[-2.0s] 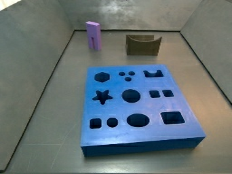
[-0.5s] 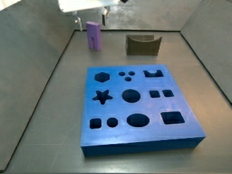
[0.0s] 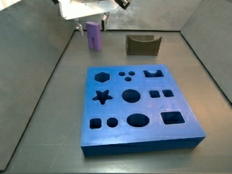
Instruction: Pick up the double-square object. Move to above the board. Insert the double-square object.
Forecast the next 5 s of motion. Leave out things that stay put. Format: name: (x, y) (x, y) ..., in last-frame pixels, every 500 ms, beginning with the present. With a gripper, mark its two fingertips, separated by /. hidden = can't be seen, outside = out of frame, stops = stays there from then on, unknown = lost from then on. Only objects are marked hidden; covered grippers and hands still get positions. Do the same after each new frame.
purple double-square peg: (94, 36) (94, 36) (94, 36) (94, 30) (96, 19) (97, 7) (99, 1) hidden hidden hidden (109, 1)
gripper: (104, 31)/(85, 36) (98, 32)/(90, 34) (98, 32)/(89, 34) (99, 28)/(90, 30) (100, 13)/(91, 15) outside outside outside outside outside outside

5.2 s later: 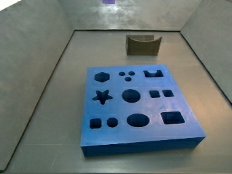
purple double-square peg: (109, 1) (112, 1) (120, 2) (130, 4) (133, 7) (144, 17) (155, 37) (156, 53) (157, 69) (169, 74) (176, 72)
gripper: outside outside outside outside outside (154, 9)/(142, 3) (161, 37)/(153, 28) (160, 59)/(156, 49) (163, 75)/(158, 63) (176, 77)/(170, 66) (182, 76)/(175, 65)

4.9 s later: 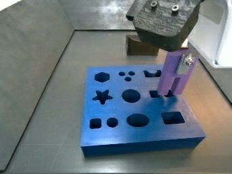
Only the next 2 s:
purple double-square peg: (177, 72) (170, 73) (169, 75) (165, 79) (160, 92)
gripper: (183, 76)/(175, 65) (176, 78)/(170, 67) (174, 79)/(167, 69) (169, 83)/(163, 73) (164, 97)/(159, 86)

